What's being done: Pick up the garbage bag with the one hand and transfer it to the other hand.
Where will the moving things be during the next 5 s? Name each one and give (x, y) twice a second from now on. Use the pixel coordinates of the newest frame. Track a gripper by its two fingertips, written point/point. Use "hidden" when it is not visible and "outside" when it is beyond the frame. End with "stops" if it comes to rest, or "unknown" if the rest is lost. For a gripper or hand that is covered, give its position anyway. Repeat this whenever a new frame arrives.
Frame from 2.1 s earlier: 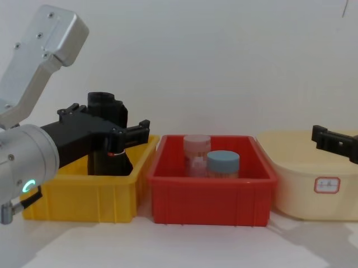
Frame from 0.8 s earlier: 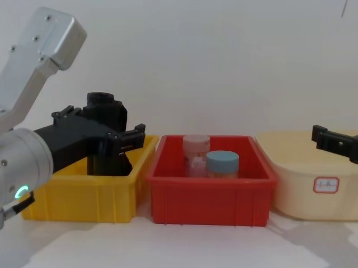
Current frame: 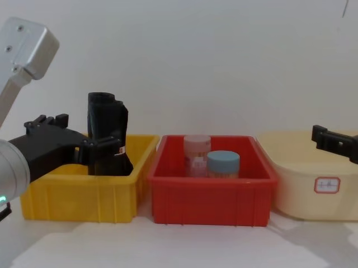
black garbage bag roll: (111, 154) (111, 154) (111, 154) (112, 154) (116, 149) (118, 122) (138, 87) (180, 71) (229, 73) (257, 77) (265, 79)
robot's left gripper: (71, 118)/(120, 136) (73, 121)/(120, 134) (88, 120)/(131, 130) (103, 119)/(142, 128) (115, 113)/(138, 119) (117, 83)/(137, 89) (141, 48)/(158, 54) (185, 31)/(202, 36) (239, 33)/(256, 37) (263, 37)/(280, 40) (271, 38)/(288, 40)

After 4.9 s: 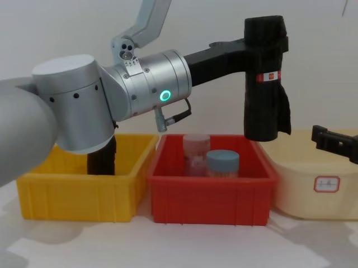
black garbage bag roll: (265, 79) (267, 79) (269, 79) (269, 79) (269, 79) (269, 79) (269, 79) (269, 79) (270, 78) (274, 77) (281, 75)
robot's left gripper: (271, 38)/(287, 40) (273, 38)/(290, 40) (274, 38)/(291, 40) (275, 38)/(291, 40) (274, 38)/(291, 40) (274, 38)/(291, 40) (274, 38)/(291, 40) (274, 38)/(291, 40) (275, 38)/(292, 40) (275, 38)/(292, 40) (267, 37)/(301, 41)
robot's right gripper: (313, 128)/outside (308, 124)/outside (278, 125)/(327, 113) (260, 133)/(306, 120) (257, 126)/(302, 116) (254, 120)/(298, 110) (245, 113)/(289, 103) (237, 110)/(278, 99) (246, 108)/(269, 101) (251, 102)/(273, 97) (251, 98)/(273, 94)

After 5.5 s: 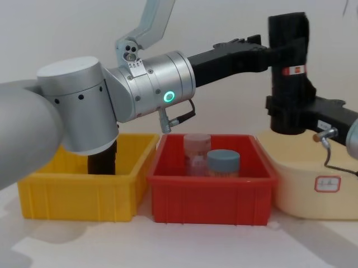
robot's left gripper: (263, 37)/(305, 42) (263, 37)/(305, 42) (263, 37)/(305, 42) (263, 37)/(305, 42) (263, 37)/(304, 42) (234, 27)/(276, 33) (178, 12)/(222, 20) (108, 18)/(155, 27) (83, 21)/(130, 31) (75, 22)/(124, 32) (73, 22)/(122, 33)
robot's right gripper: (267, 98)/(289, 95) (317, 91)/(340, 89) outside outside (346, 57)/outside (319, 49)/outside (299, 58)/(348, 53) (269, 74)/(317, 68) (242, 101)/(288, 91) (224, 117)/(268, 105) (208, 131)/(251, 117)

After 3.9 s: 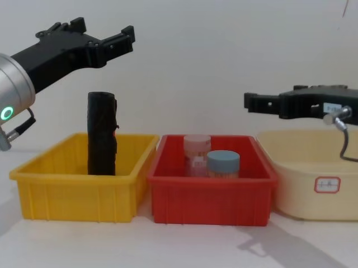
toothpick jar with blue lid: (223, 178) (223, 178) (223, 178) (223, 178) (223, 178) (223, 178) (223, 178) (223, 178) (224, 178) (224, 173) (234, 124)
robot's left gripper: (86, 21)/(134, 31) (76, 22)/(124, 32) (74, 22)/(122, 32) stops
robot's right gripper: (245, 96)/(292, 87) (227, 114)/(272, 103) (211, 128)/(254, 114) (198, 143)/(240, 128) (195, 149)/(237, 135) (196, 150)/(237, 138) (198, 154)/(239, 141) (203, 157)/(243, 144) (204, 162)/(238, 149) (207, 157)/(234, 148) (214, 100)/(242, 96)

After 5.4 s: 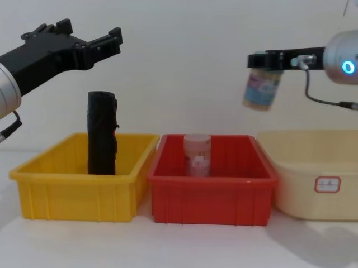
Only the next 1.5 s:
toothpick jar with blue lid: (263, 82) (294, 100) (303, 135) (313, 169)
robot's right gripper: (250, 59)/(279, 57) (280, 79)/(309, 77) (294, 98)/(330, 93) (296, 88)/(340, 83)

